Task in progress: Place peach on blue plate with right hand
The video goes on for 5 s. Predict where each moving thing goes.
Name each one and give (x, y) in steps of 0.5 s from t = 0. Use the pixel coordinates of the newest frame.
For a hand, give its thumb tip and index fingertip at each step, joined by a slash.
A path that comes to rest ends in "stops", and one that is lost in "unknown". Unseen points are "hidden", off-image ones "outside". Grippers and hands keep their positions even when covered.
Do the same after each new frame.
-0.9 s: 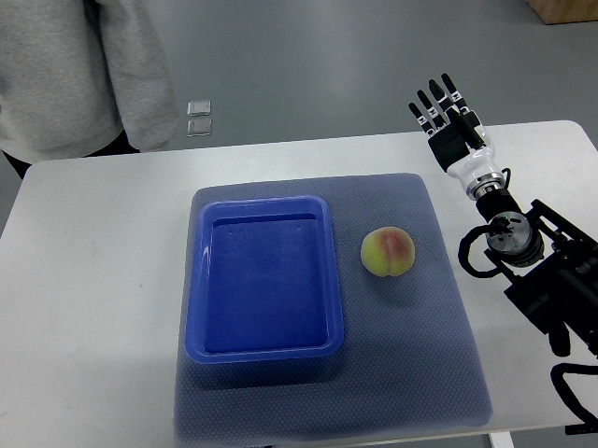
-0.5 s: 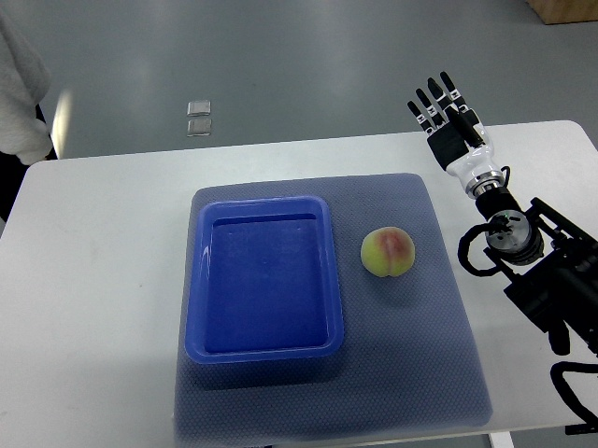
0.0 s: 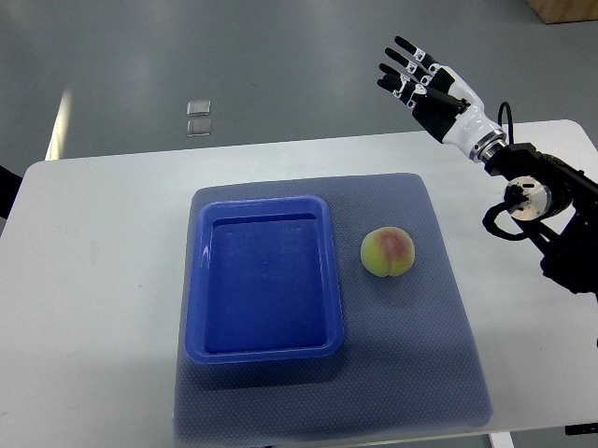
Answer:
yellow-red peach: (388, 252) (388, 252) (388, 252) (388, 252) (391, 205) (394, 157) (386, 113) (289, 162) (244, 243) (251, 268) (251, 268)
black and white robot hand: (411, 91)/(397, 39) (383, 213)/(339, 155) (413, 243)/(363, 193) (405, 269)/(358, 219) (403, 224)/(360, 177) (401, 179)/(363, 135) (390, 136)/(354, 94) (292, 186)/(256, 147) (248, 264)/(215, 232) (262, 291)/(221, 252) (326, 186)/(296, 139)

